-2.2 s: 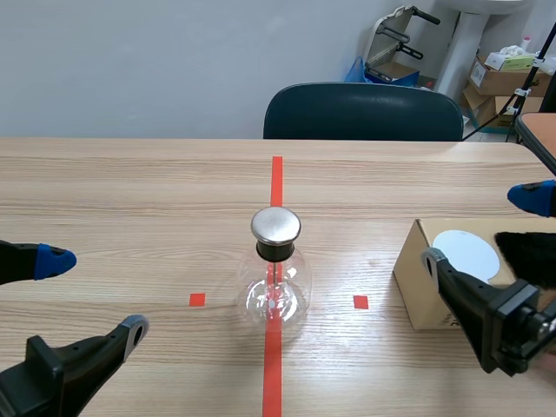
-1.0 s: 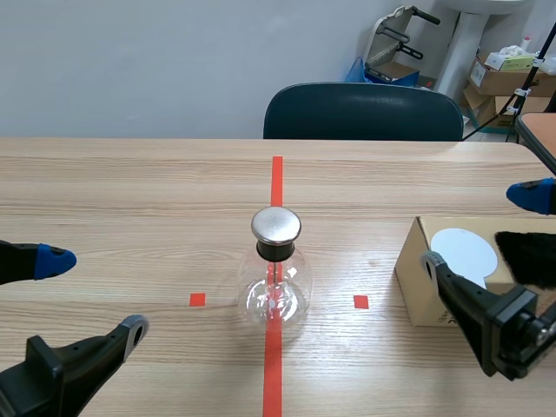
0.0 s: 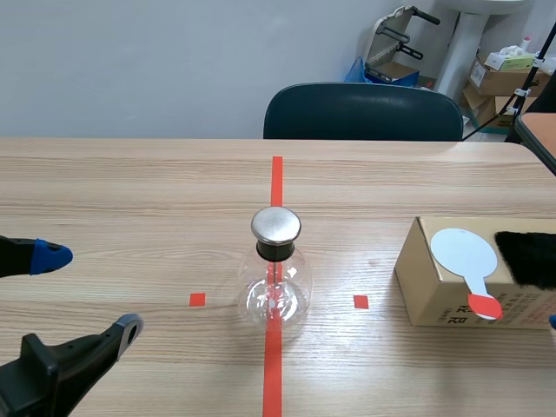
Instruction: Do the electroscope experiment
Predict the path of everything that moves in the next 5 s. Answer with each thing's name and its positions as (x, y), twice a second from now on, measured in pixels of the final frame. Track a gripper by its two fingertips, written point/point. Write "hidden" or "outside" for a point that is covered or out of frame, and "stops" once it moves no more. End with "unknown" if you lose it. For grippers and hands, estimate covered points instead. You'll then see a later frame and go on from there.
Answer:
robot's left gripper: (74, 262)/(137, 317) (117, 303)/(150, 400) (140, 294)/outside (147, 293)/outside (148, 286)/outside (148, 286)/outside (147, 283)/outside (144, 277)/(152, 415) stops
robot's right gripper: outside (484, 363)/(528, 288) (485, 324)/(527, 255) (461, 323)/(497, 256) (458, 321)/(490, 262) (473, 294)/(474, 292) stops

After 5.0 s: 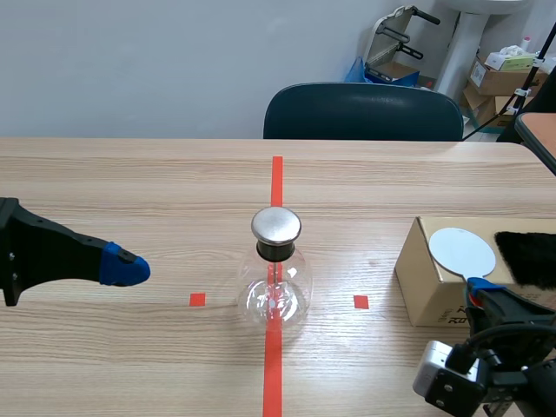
white paddle with red-tipped handle: (466, 263) (466, 263) (467, 263) (467, 263) (467, 263) (469, 262) (453, 227) (430, 192) (399, 195) stops
robot's left gripper: (144, 277)/(152, 415) (144, 277)/(152, 415) (144, 277)/(152, 415) (144, 277)/(152, 415) (140, 268)/(155, 396) (140, 282)/(151, 372) (137, 298)/(140, 304) (176, 332)/(176, 332) (215, 327)/(215, 327) (220, 304)/(220, 304) (222, 309)/(222, 309)
robot's right gripper: (472, 294)/(472, 293) (472, 294)/(472, 293) (473, 294)/(473, 293) (473, 294)/(474, 293) (473, 294)/(474, 293) (473, 293)/(474, 292) (485, 232)/(485, 231) (423, 218)/(423, 217) (396, 223)/(396, 222) stops

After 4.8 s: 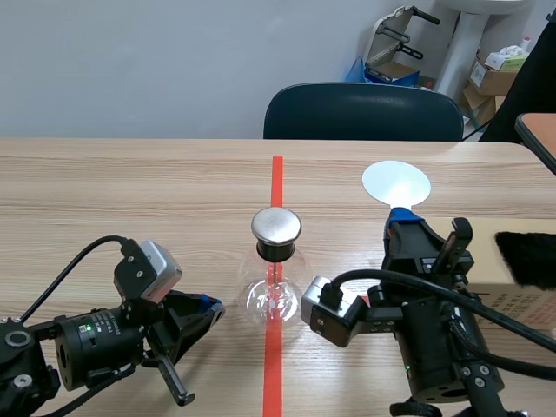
white paddle with red-tipped handle: (398, 195) (400, 195) (400, 195) (401, 196) (401, 197) (401, 197) (401, 197) (373, 201) (325, 207) (343, 202) (362, 197)
robot's right gripper: (395, 223)/(396, 222) (397, 223)/(397, 222) (397, 224)/(398, 223) (398, 224)/(398, 223) (398, 224)/(398, 223) (399, 225)/(399, 224) (399, 225)/(399, 224) (398, 225)/(399, 224) (332, 236)/(332, 235) (289, 256)/(289, 255) (297, 252)/(297, 251)

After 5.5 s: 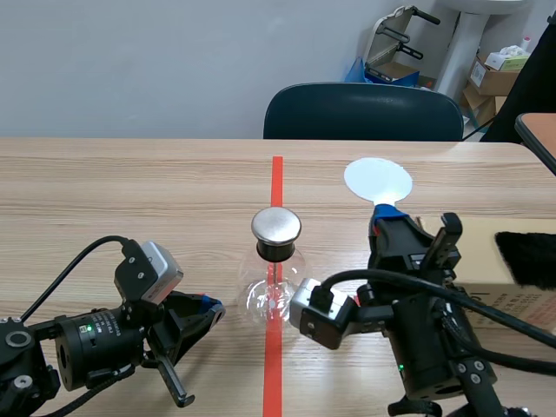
white paddle with red-tipped handle: (381, 193) (401, 203) (357, 212) (312, 221) (278, 228) (305, 220) (395, 202) (423, 202) (418, 202) (417, 202) (435, 204)
robot's right gripper: (379, 220)/(380, 219) (399, 230)/(399, 229) (350, 235)/(350, 234) (294, 257)/(294, 256) (289, 260)/(289, 259) (310, 249)/(310, 248) (402, 229)/(402, 228) (420, 229)/(420, 228) stops

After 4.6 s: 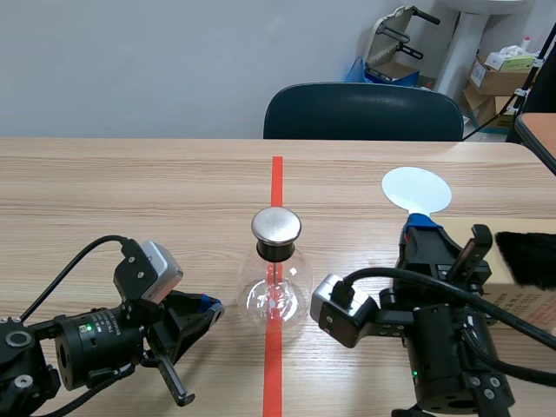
white paddle with red-tipped handle: (417, 202) (450, 206) (520, 211) (552, 225) (550, 272) (551, 272) (553, 271) (554, 275) hidden hidden (535, 303)
robot's left gripper: (221, 308)/(221, 308) (221, 308)/(221, 308) (222, 305)/(222, 305) (192, 275)/(201, 289) (161, 333)/(166, 355) (121, 338)/(119, 407) (121, 331)/(122, 400) (120, 323)/(124, 391) (123, 326)/(127, 401) (124, 330)/(129, 404) (127, 327)/(132, 403)
robot's right gripper: (413, 229)/(413, 228) (424, 228)/(425, 227) outside outside outside outside outside outside (552, 342)/(553, 341) (541, 345)/(542, 344) (547, 344)/(548, 343)

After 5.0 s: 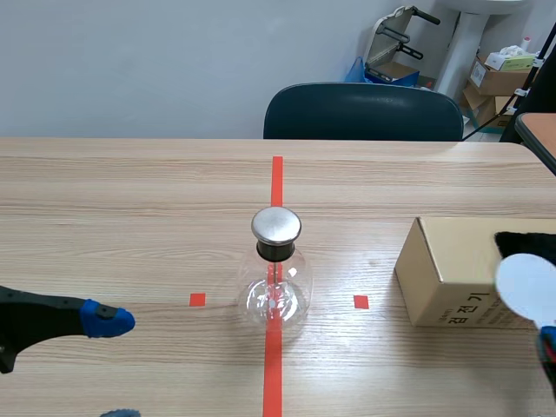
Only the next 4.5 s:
white paddle with red-tipped handle: (535, 303) (533, 304) (538, 304) (542, 300) (546, 296) (547, 296) (541, 302) hidden hidden (530, 307)
robot's left gripper: (127, 327)/(132, 403) (127, 326)/(132, 401) (127, 320)/(132, 394) (126, 311)/(132, 383) stops
robot's right gripper: (547, 344)/(548, 343) (543, 347)/(544, 346) (543, 348)/(544, 347) outside outside outside outside outside outside (550, 347)/(551, 345)

